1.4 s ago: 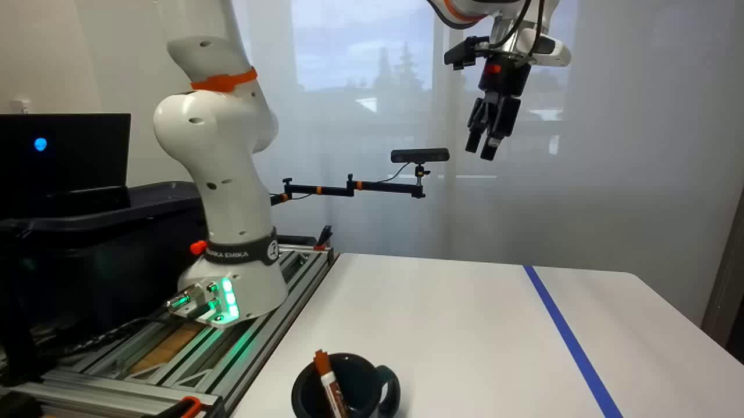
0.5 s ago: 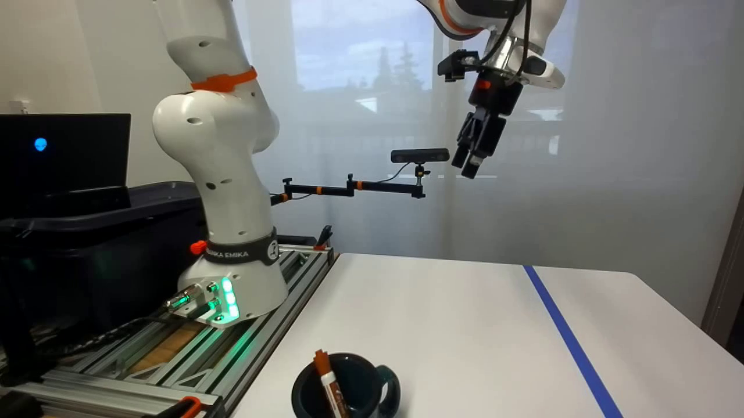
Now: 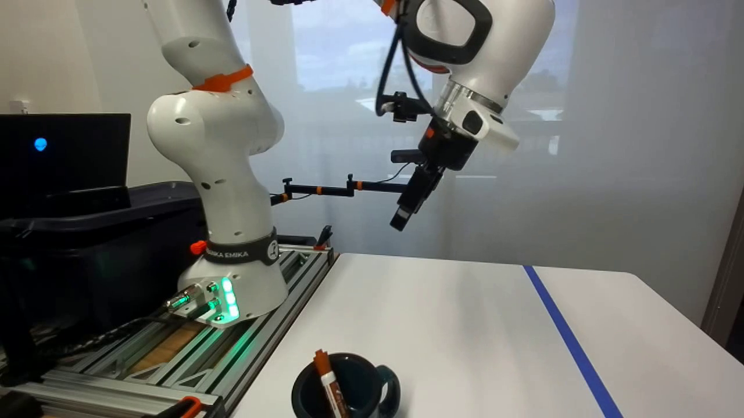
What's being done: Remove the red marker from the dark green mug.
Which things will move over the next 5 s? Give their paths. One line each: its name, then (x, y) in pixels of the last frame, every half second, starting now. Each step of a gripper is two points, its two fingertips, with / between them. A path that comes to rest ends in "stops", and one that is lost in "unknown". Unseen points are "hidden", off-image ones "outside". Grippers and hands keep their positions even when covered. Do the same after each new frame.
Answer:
red Expo marker: (332, 392) (332, 392) (332, 392) (333, 392) (335, 391) (336, 390) (336, 391) (335, 394) (348, 398) (341, 407) (366, 399)
gripper: (396, 229)/(410, 213) (345, 262)/(382, 250) (317, 288)/(370, 275) (312, 319)/(372, 300) (307, 345)/(358, 325) (313, 353)/(333, 345) (299, 361)/(327, 350) (310, 362)/(322, 357) (316, 362)/(325, 358) (344, 337)/(353, 332) (350, 308)/(368, 299)

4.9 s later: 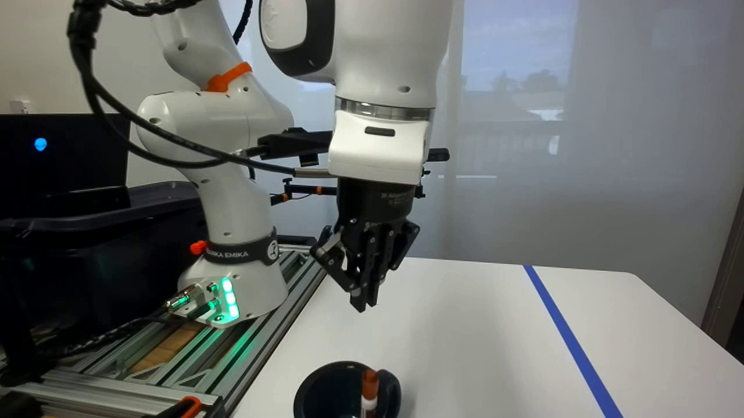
red Expo marker: (369, 399) (360, 397) (351, 395) (343, 394) (344, 394) (345, 394) (345, 394) (344, 395) (366, 366) (390, 336) (414, 305)
dark green mug: (344, 399) (344, 399) (344, 399) (344, 399) (344, 399) (344, 399) (344, 399) (344, 399) (357, 399) (372, 398) (386, 397)
gripper: (356, 309)/(365, 304) (330, 314)/(374, 296) (310, 321)/(371, 305) (289, 342)/(353, 328) (291, 356)/(359, 336) (285, 367)/(355, 343) (298, 373)/(364, 350) (329, 372)/(353, 363) (339, 369)/(353, 363) (354, 337)/(367, 330) (383, 274)/(394, 267)

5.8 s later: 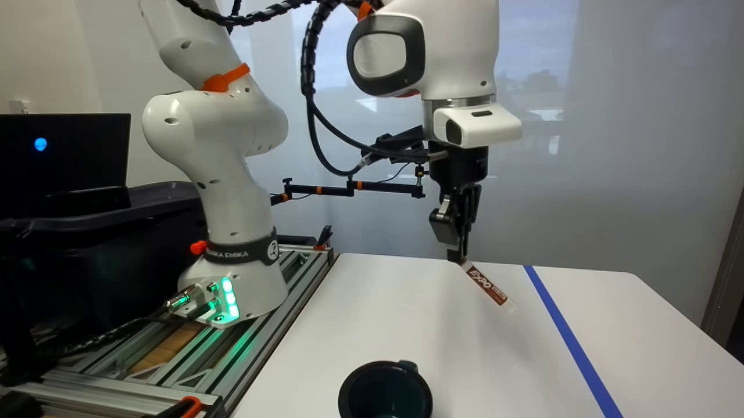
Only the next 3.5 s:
red Expo marker: (484, 282) (491, 308) (473, 324) (457, 334) (453, 345) (451, 351) (449, 362) (448, 372)
gripper: (455, 262)/(459, 256) (466, 290)/(469, 283) (444, 310)/(447, 302) (425, 322)/(430, 307) (421, 329)/(429, 295) (431, 299)/(438, 270) (436, 271)/(445, 252) (435, 270)/(445, 252)

